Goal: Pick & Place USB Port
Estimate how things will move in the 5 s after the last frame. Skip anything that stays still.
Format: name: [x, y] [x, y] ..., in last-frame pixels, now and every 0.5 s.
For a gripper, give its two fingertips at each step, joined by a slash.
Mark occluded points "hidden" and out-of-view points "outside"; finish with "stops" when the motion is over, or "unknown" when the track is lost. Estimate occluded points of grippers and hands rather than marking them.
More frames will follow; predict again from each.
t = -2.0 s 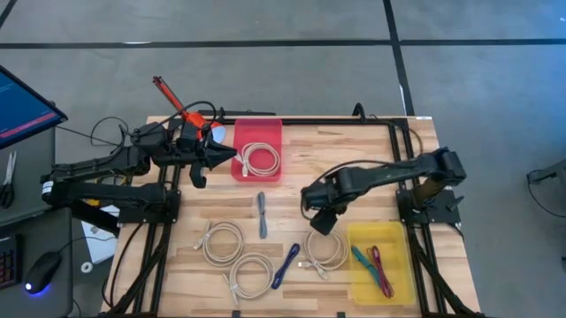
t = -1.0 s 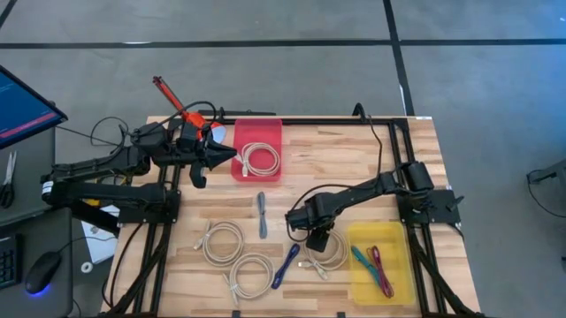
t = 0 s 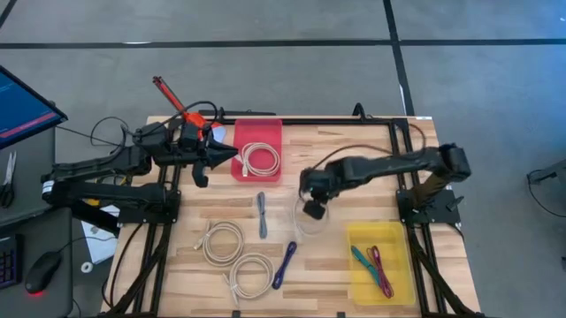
coiled white cable: [310, 215] [303, 201] [295, 188] [288, 175] [290, 176] [287, 174] [286, 170] [281, 163] [271, 150] [260, 137] [263, 152]
robot's left gripper: [239, 150]/[238, 152] [267, 158]/[267, 161] [277, 163]/[278, 166] [277, 161]/[278, 164] [277, 159]/[277, 162] [277, 159]/[277, 162] [277, 160]/[277, 160] [277, 156]/[277, 156] [272, 145]/[272, 146] [258, 128]/[258, 129] [253, 129]/[256, 130]
robot's right gripper: [312, 198]/[312, 198] [299, 171]/[299, 171] [299, 162]/[299, 162] [298, 159]/[298, 159] [298, 162]/[298, 162] [294, 155]/[294, 155] [294, 153]/[294, 153] [298, 161]/[301, 155] [315, 177]/[322, 162] [322, 178]/[330, 163] [322, 177]/[331, 162]

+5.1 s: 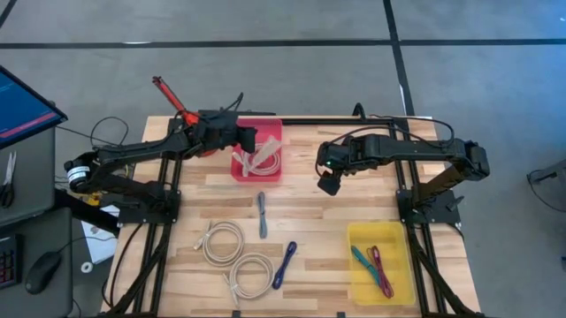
robot's left gripper: [254, 129]/[258, 130] [274, 151]/[274, 153] [261, 169]/[261, 169] [262, 160]/[262, 160] [275, 175]/[275, 175] [264, 190]/[264, 190] [256, 211]/[256, 211] [258, 209]/[260, 209] [255, 213]/[264, 214] [261, 218]/[269, 218] [261, 215]/[266, 215]
robot's right gripper: [323, 176]/[331, 161] [321, 183]/[327, 167] [318, 189]/[323, 173] [325, 177]/[332, 162] [339, 161]/[344, 144] [335, 151]/[341, 135] [348, 154]/[356, 140] stops

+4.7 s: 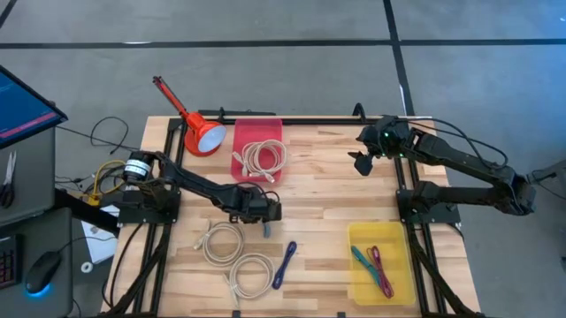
bundled gray cable: [265, 215] [274, 206] [282, 198] [287, 189] [283, 175] [279, 162] [277, 154] [277, 154] [277, 155] [277, 155] [306, 143]
robot's left gripper: [260, 218]/[267, 218] [263, 215]/[264, 215] [283, 211]/[283, 211] [286, 186]/[286, 186] [279, 159]/[279, 160] [277, 155]/[277, 156] [277, 157]/[277, 157] stops
robot's right gripper: [346, 153]/[352, 140] [346, 153]/[352, 140] [346, 154]/[353, 140] [341, 166]/[344, 153] [330, 170]/[326, 156] [330, 162]/[325, 146] [302, 163]/[299, 151] [279, 156]/[278, 145] [273, 152]/[273, 145] [274, 147]/[274, 146] [302, 138]/[302, 138]

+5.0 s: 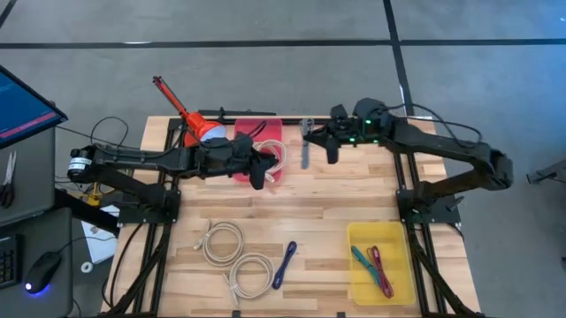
bundled gray cable: [306, 143] [350, 159] [365, 186] [366, 212] [364, 237] [367, 254] [374, 266] [369, 269] [361, 269] stops
robot's left gripper: [276, 156]/[279, 160] [273, 145]/[276, 149] [270, 137]/[274, 140] stops
robot's right gripper: [302, 138]/[302, 138] [346, 153]/[347, 153] [364, 180]/[364, 180] [363, 211]/[363, 211] [366, 238]/[366, 237] [368, 249]/[368, 249] [374, 261]/[374, 261] [372, 263]/[375, 262] [372, 258]/[375, 256] [370, 234]/[372, 233] [361, 203]/[364, 200]

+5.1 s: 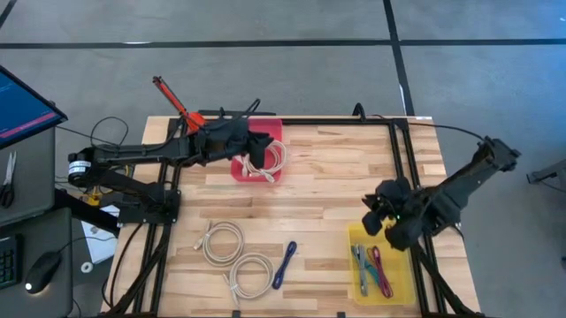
robot's left gripper: [270, 135]/[274, 139] [274, 146]/[277, 150] [276, 160]/[279, 165] [277, 172]/[279, 178] [276, 175]/[277, 181] [275, 174]/[277, 180] [276, 173]/[277, 179] [254, 178]/[255, 184] [225, 191]/[225, 198] [230, 202]/[227, 211] [230, 216]/[226, 225]
robot's right gripper: [360, 196]/[363, 194] [346, 180]/[348, 177] [334, 176]/[335, 172] [318, 179]/[318, 175] [311, 174]/[311, 170] [312, 171]/[311, 167] [312, 171]/[311, 167] [317, 176]/[316, 172] stops

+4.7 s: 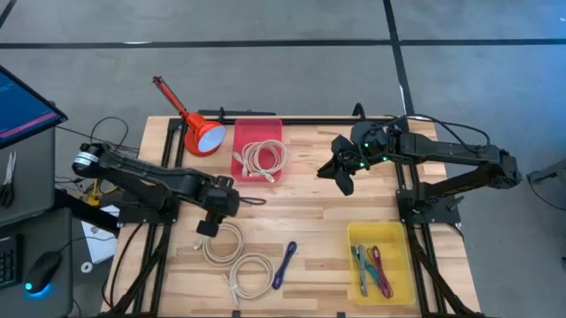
coiled white cable: [222, 243] [222, 243] [222, 243] [224, 243] [232, 244] [244, 219] [255, 160] [261, 125] [264, 106] [264, 116] [262, 129]
coiled white cable: [250, 276] [250, 276] [250, 276] [250, 276] [264, 284] [272, 288] stops
robot's left gripper: [230, 207]/[226, 216] [232, 222]/[228, 230] [238, 226]/[234, 234] [242, 230]/[239, 236] [242, 231]/[242, 232] [243, 200]/[243, 201] [248, 133]/[249, 133] [244, 108]/[244, 108] [250, 93]/[250, 93] [255, 104]/[256, 104] [252, 116]/[252, 116]

